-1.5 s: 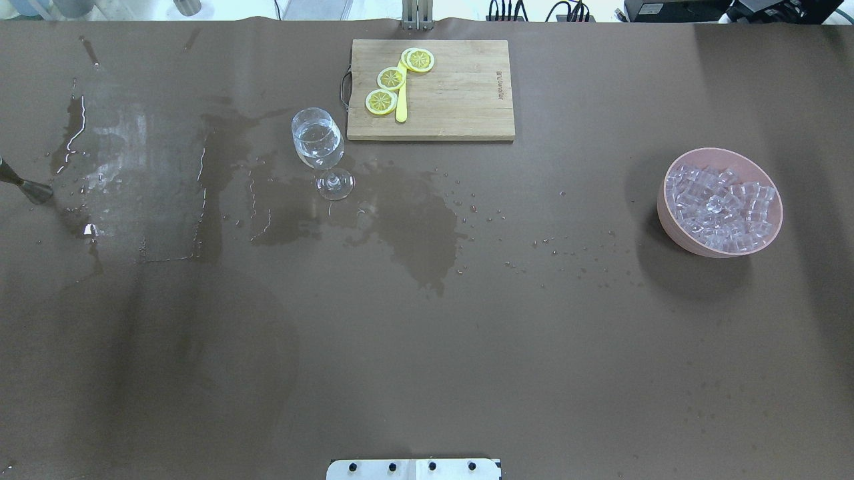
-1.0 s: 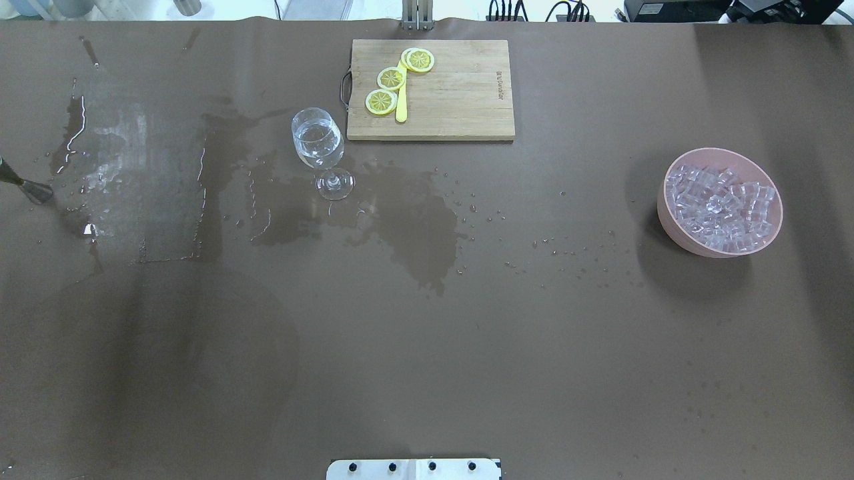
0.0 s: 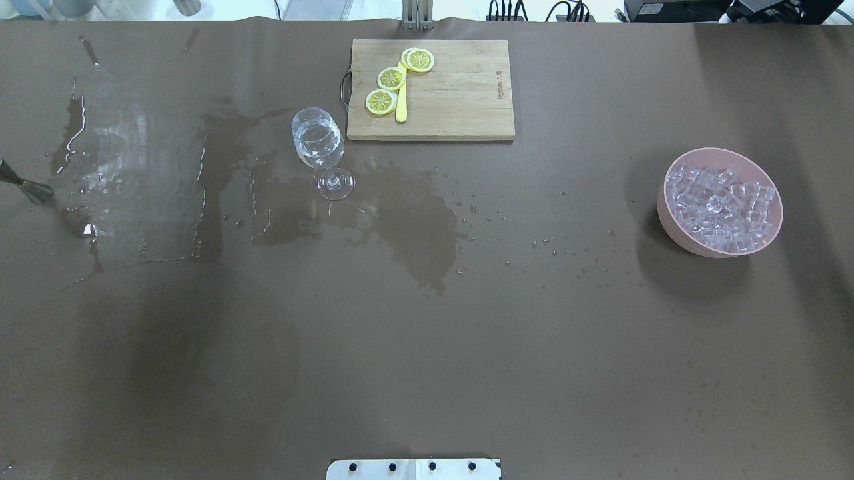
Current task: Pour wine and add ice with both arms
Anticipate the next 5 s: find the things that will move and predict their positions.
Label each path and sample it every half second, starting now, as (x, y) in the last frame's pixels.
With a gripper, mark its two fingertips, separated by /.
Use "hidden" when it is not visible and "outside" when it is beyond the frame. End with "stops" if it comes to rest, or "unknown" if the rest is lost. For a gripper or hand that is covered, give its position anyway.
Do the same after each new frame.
robot's left gripper: outside outside outside outside outside outside outside outside/(12, 179) outside/(30, 173) outside/(42, 173) outside/(35, 175)
robot's right gripper: outside outside outside (806, 120)/outside (733, 122)/(788, 128) (709, 141)/(763, 143) (690, 174)/(741, 177) (690, 190)/(738, 194) (696, 201)/(737, 206) (698, 205)/(723, 208) (697, 200)/(710, 201)

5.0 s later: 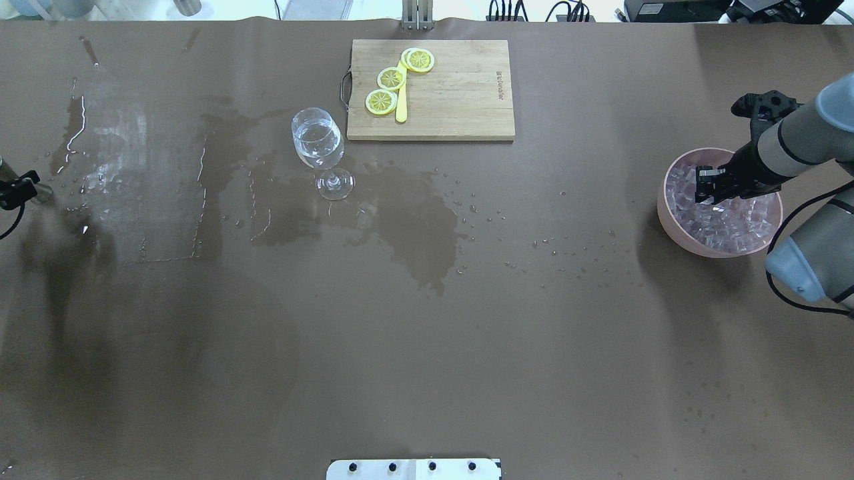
steel jigger: (17, 180) (17, 180) (17, 180) (17, 180) (17, 180) (17, 180) (18, 180) (18, 180) (19, 180) (20, 172) (30, 160)
clear ice cube: (707, 201) (709, 175) (710, 149) (711, 127) (712, 119) (712, 111) (714, 108) (715, 107) (716, 106) (718, 104) (723, 103)
robot's left gripper: outside/(35, 175) outside/(42, 179) (3, 180)/(45, 179) (10, 175)/(51, 174) (7, 177)/(48, 175) (6, 178)/(44, 177) (10, 172)/(42, 171) (12, 170)/(40, 169) (14, 169)/(31, 169) (19, 165)/(31, 165) (32, 154)/(43, 155)
robot's right gripper: (697, 200)/(710, 202) (704, 182)/(717, 183) (713, 153)/(727, 154) (698, 127)/(713, 128) (698, 115)/(713, 116) (699, 111)/(714, 112) (704, 108)/(719, 109) (705, 107)/(720, 108) (705, 106)/(720, 108) (705, 106)/(720, 107) (711, 103)/(726, 104)

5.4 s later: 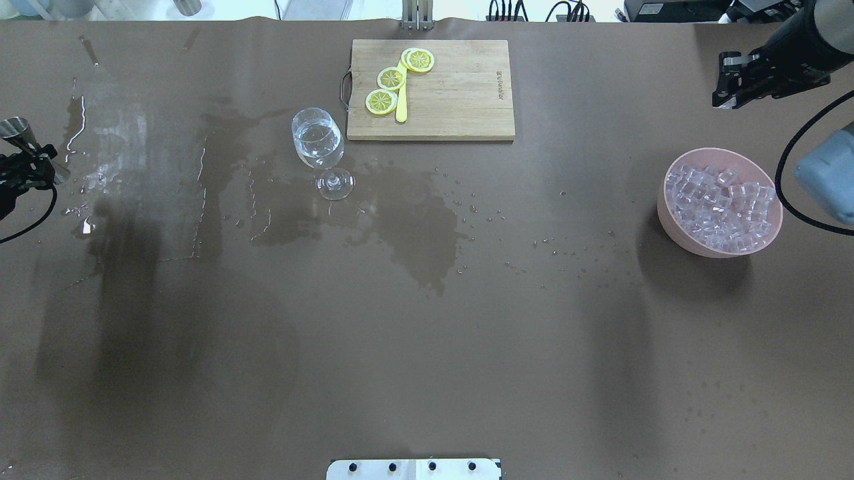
steel jigger: (39, 153) (32, 129) hidden (52, 82) (176, 81) (212, 94) (230, 103) (239, 107) (252, 113) stops
clear ice cube: (726, 103) (729, 112) (726, 118) (734, 120) (763, 120) (770, 122) (751, 133) (742, 132) (732, 126) (730, 122) (726, 117)
robot's left gripper: (51, 141)/(63, 142) (26, 121)/(40, 122) (11, 97)/(26, 98) (103, 66)/(119, 67) (181, 82)/(197, 85) (202, 100)/(218, 104) (210, 106)/(225, 110) (225, 109)/(239, 115) (237, 117)/(251, 123) (246, 118)/(259, 124) (245, 117)/(257, 124)
robot's right gripper: (718, 105)/(734, 107) (715, 114)/(731, 115) (713, 119)/(730, 120) (730, 118)/(748, 120) (753, 119)/(771, 121) (756, 121)/(774, 123) (736, 133)/(754, 135) (725, 133)/(743, 134) (718, 125)/(736, 126) (715, 120)/(732, 121) (713, 118)/(730, 119)

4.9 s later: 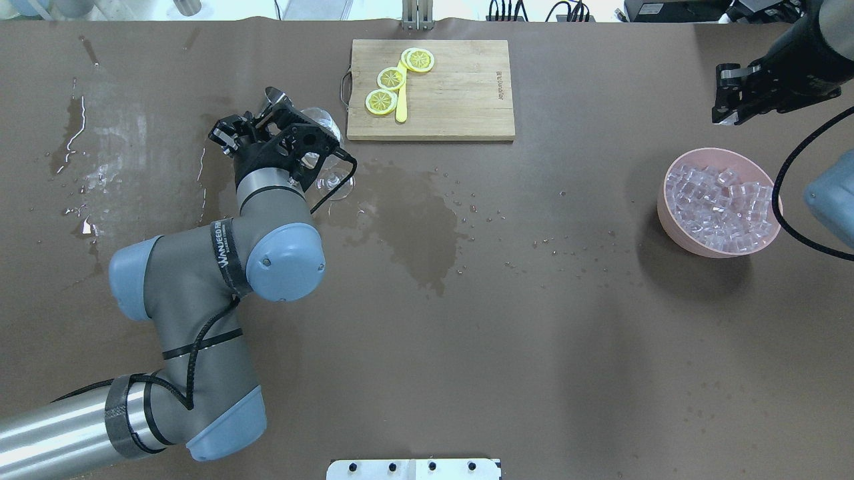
steel jigger: (256, 115) (255, 115) (253, 114) (248, 113) (245, 112) (246, 108) (246, 108) (248, 106) (248, 98) (244, 89) (221, 91)
robot's left gripper: (246, 117)/(258, 124) (247, 113)/(258, 121) (243, 105)/(254, 113) (235, 103)/(245, 112) (233, 103)/(242, 113) (234, 97)/(243, 108) (234, 97)/(242, 108) (236, 95)/(244, 106) (237, 84)/(247, 95) (233, 82)/(246, 92) (195, 89)/(209, 96)

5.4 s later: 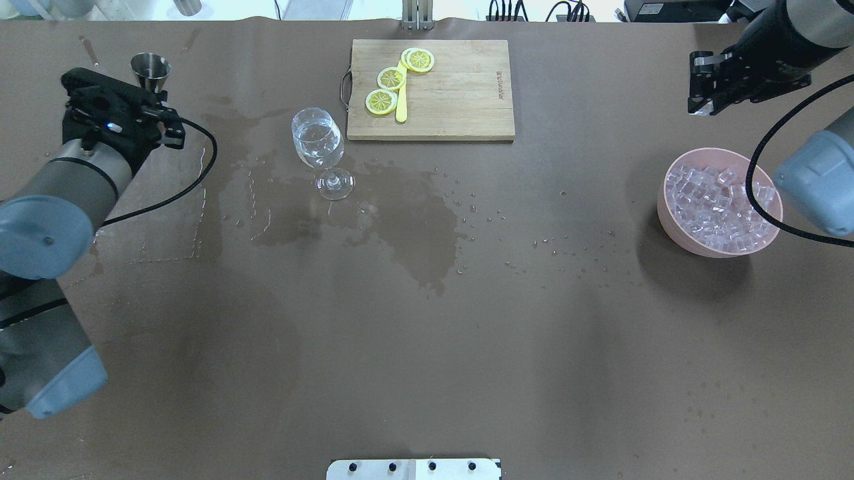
steel jigger: (153, 88) (72, 95) (29, 112) (0, 127) hidden (0, 145) (1, 145) (2, 141) (4, 142) stops
clear ice cube: (703, 108) (621, 122) (509, 133) (399, 141) (334, 142) (308, 135) (307, 133) (312, 134) (315, 137) stops
robot's left gripper: (147, 90)/(162, 96) (77, 94)/(90, 98) outside/(13, 90) outside outside outside outside/(2, 127) outside/(9, 126) (7, 132)/(18, 133) (13, 140)/(24, 141) (15, 136)/(26, 137)
robot's right gripper: (687, 110)/(704, 111) (610, 124)/(626, 126) (496, 138)/(511, 141) (386, 141)/(401, 145) (331, 145)/(346, 150) (303, 131)/(318, 136) (303, 124)/(318, 129) (306, 116)/(320, 121) (294, 106)/(333, 117) (310, 88)/(366, 104) (438, 67)/(491, 78)

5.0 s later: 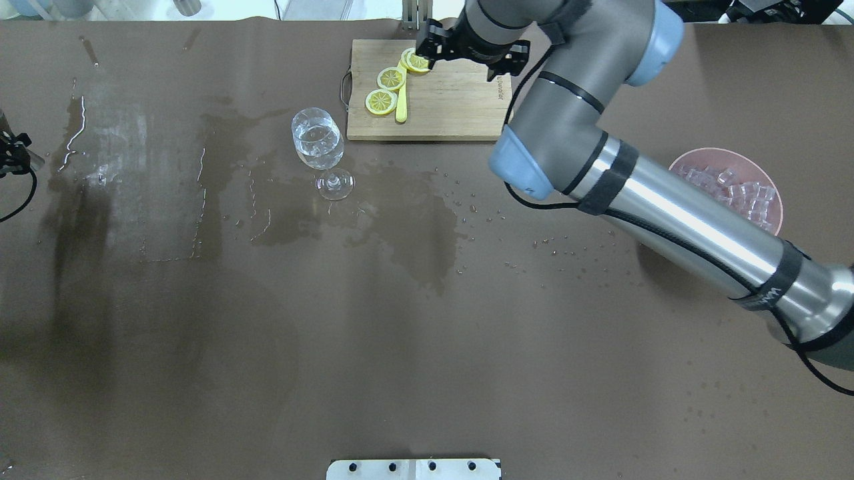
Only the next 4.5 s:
steel jigger: (9, 144) (11, 136) (14, 141) (21, 145) (30, 150) stops
robot's left gripper: (15, 136)/(26, 137) (15, 126)/(26, 126) (17, 132)/(28, 133) (23, 139)/(34, 140) (28, 145)/(39, 145) (31, 147)/(42, 148) (29, 147)/(45, 148) (21, 148)/(49, 149) (11, 150)/(47, 152) outside/(33, 158)
robot's right gripper: (436, 68)/(489, 78) (563, 60)/(613, 64) (685, 47)/(736, 49) (808, 29)/outside outside outside outside outside outside outside

